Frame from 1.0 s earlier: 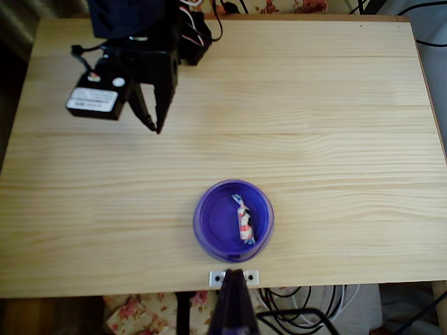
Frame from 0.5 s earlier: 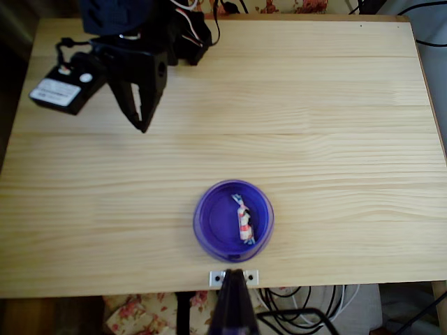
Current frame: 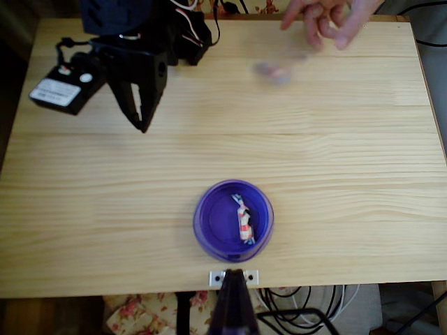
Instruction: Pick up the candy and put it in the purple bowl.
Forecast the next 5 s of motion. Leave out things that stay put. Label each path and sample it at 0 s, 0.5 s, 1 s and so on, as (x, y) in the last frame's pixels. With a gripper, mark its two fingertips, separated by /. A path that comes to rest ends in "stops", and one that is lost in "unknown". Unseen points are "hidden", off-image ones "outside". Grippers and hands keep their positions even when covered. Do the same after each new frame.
red and white wrapped candy: (273, 73) (156, 103) (148, 105) (148, 105) (148, 105) (148, 105) (148, 105) (148, 105) (148, 105) (151, 106) (139, 108)
gripper: (144, 133)/(144, 133) (144, 133)/(144, 133) (143, 133)/(143, 133) (129, 129)/(129, 129) (134, 129)/(134, 129) (135, 115)/(135, 115) (140, 99)/(136, 90) (150, 102)/(138, 83) (155, 110)/(143, 92) (156, 112)/(151, 105) (140, 113)/(136, 107)

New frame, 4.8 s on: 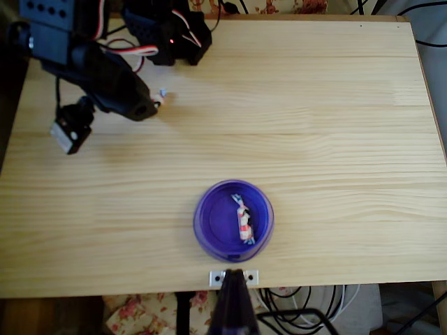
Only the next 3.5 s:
red and white wrapped candy: (149, 105) (126, 110) (193, 153) (203, 172) (213, 191) (224, 204) (225, 216) (223, 223)
gripper: (153, 112)/(149, 105) (136, 120)/(131, 114) (205, 160)/(197, 158) (240, 197)/(233, 195) (229, 213)/(223, 210) (234, 212)/(227, 209) (242, 213)/(228, 207) (204, 198)/(204, 198)

